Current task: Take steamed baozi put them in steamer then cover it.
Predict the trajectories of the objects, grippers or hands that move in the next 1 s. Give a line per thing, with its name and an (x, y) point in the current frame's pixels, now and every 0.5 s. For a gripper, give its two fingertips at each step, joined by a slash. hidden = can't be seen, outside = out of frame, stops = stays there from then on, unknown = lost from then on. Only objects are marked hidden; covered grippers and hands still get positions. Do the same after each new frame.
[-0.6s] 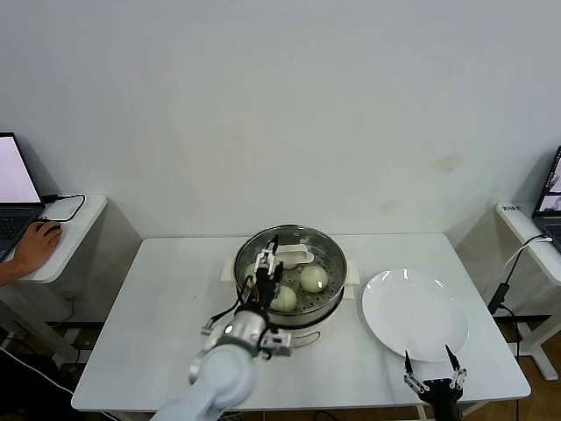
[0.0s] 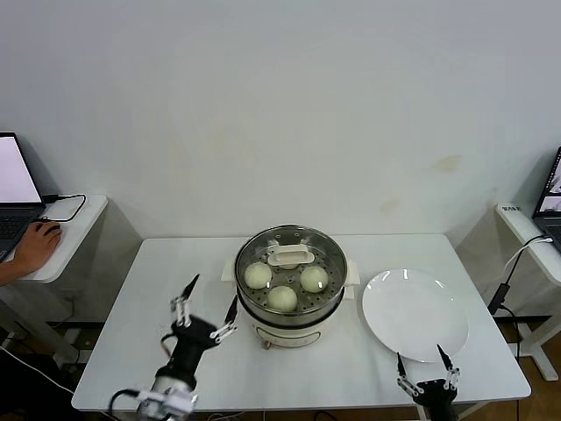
robot's left gripper: (204, 271)/(240, 293) (162, 327)/(205, 330) (150, 353)/(192, 350)
robot's right gripper: (442, 348)/(404, 353) (428, 352)/(390, 361) (420, 353)/(383, 363)

